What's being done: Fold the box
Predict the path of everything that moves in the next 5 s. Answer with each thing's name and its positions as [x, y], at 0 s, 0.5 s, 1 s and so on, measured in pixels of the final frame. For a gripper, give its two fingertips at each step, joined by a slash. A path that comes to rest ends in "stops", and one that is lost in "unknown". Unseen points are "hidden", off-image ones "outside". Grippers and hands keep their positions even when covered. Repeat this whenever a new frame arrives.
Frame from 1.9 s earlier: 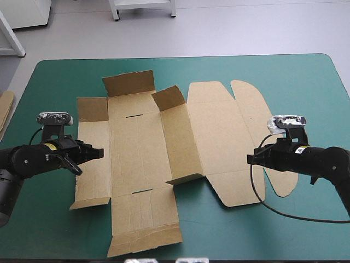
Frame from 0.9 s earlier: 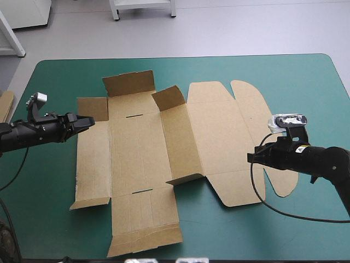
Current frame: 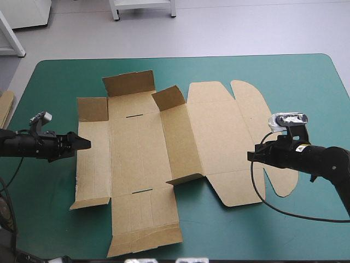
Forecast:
brown cardboard box: [176, 153] [176, 153] [176, 153] [176, 153] [177, 153] [177, 153] [179, 152] [169, 144] [175, 149] [180, 154] [183, 156]
left gripper: [91, 144]/[83, 151] [93, 149]/[84, 157] [95, 153]/[86, 162] [98, 155]/[88, 166] [105, 155]/[95, 166] [104, 156]/[96, 164] [103, 158]/[100, 161] [90, 136]/[89, 139] [112, 125]/[109, 127] [130, 115]/[127, 115] [135, 109]/[132, 108]

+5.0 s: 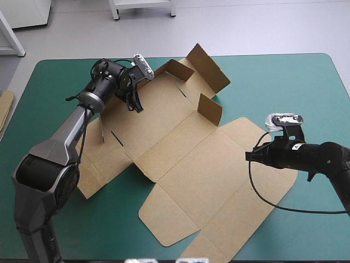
brown cardboard box: [183, 156] [179, 155] [167, 161] [164, 161] [176, 173] [169, 164] [166, 162] [165, 165] stops
left gripper: [135, 109]/[132, 108] [140, 105]/[136, 100] [135, 122]/[121, 79] [142, 118]/[131, 77] [152, 132]/[144, 91] [149, 127]/[140, 86] [152, 130]/[143, 89] [152, 137]/[144, 94] [151, 138]/[144, 96] stops
right gripper: [246, 154]/[246, 159] [246, 155]/[246, 160] [245, 156]/[245, 161] [245, 156]/[245, 161] [245, 156]/[245, 161] [244, 155]/[244, 160] [244, 151]/[244, 156] [238, 112]/[238, 117] [232, 90]/[234, 96] [227, 78]/[230, 86] [222, 67]/[226, 76]

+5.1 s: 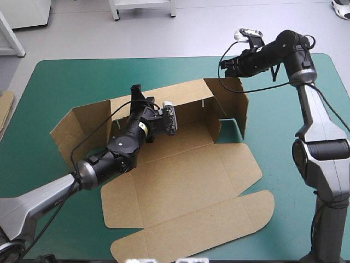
right gripper: [221, 64]/[225, 73] [232, 77]/[235, 86] [233, 95]/[235, 101] [237, 72]/[237, 77] [234, 62]/[235, 68] [227, 65]/[228, 71] [225, 72]/[227, 77] [226, 83]/[227, 87] [227, 101]/[228, 105] [221, 111]/[222, 115] [215, 118]/[215, 122]

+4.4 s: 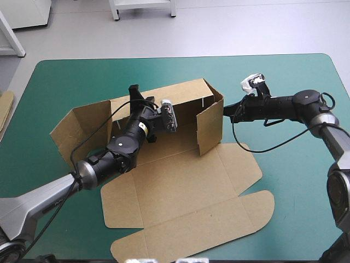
left gripper: [153, 140]/[142, 98] [153, 140]/[142, 98] [153, 140]/[142, 98] [153, 140]/[142, 98] [152, 139]/[141, 97] [151, 138]/[139, 96] [150, 137]/[136, 96] [149, 136]/[134, 95] [151, 140]/[135, 98] [158, 148]/[138, 105] [160, 151]/[134, 110]
right gripper: [223, 110]/[224, 114] [216, 116]/[217, 120] [207, 121]/[208, 125] [203, 124]/[204, 128] [199, 123]/[203, 131] [196, 119]/[201, 130] [193, 117]/[195, 131] [192, 122]/[197, 127] [192, 127]/[203, 122] stops

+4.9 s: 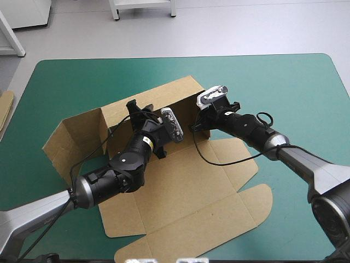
brown cardboard box: [160, 168] [160, 168] [161, 168] [170, 170] [176, 168] [176, 161] [176, 161] [177, 160] [178, 157] stops
left gripper: [163, 154]/[140, 111] [152, 143]/[113, 106] [139, 131]/[86, 101] [90, 99]/[69, 89] [60, 79]/[60, 83] [64, 81]/[64, 86] [65, 81]/[65, 86] stops
right gripper: [192, 127]/[203, 122] [192, 127]/[203, 122] [193, 127]/[204, 122] [203, 126]/[214, 122] [213, 119]/[224, 117] [215, 105]/[229, 107] [210, 101]/[224, 107] [205, 100]/[219, 107] [201, 98]/[212, 104] [202, 91]/[209, 99] [203, 87]/[211, 97]

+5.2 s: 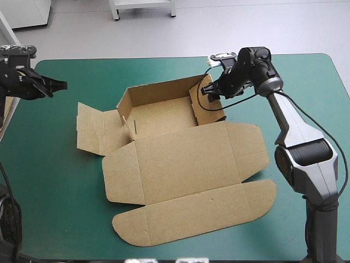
brown cardboard box: [179, 155] [180, 154] [185, 156] [194, 125] [187, 119] [179, 114] [172, 109] [179, 114] [183, 117] [189, 128] [191, 135]
left gripper: [67, 83]/[67, 88] [67, 84]/[67, 88] [68, 84]/[68, 88] [64, 85]/[64, 90] [70, 85]/[70, 89] [77, 84]/[77, 88] [84, 83]/[84, 87] [108, 73]/[108, 78] [123, 68]/[123, 73] [127, 68]/[127, 72] [135, 76]/[135, 80]
right gripper: [202, 90]/[212, 100] [203, 101]/[217, 108] [206, 100]/[220, 107] [235, 72]/[244, 81] [235, 67]/[244, 75] [236, 63]/[243, 69] [235, 58]/[243, 63] [226, 63]/[233, 67] [221, 68]/[228, 73] [217, 71]/[224, 78] [210, 77]/[220, 82]

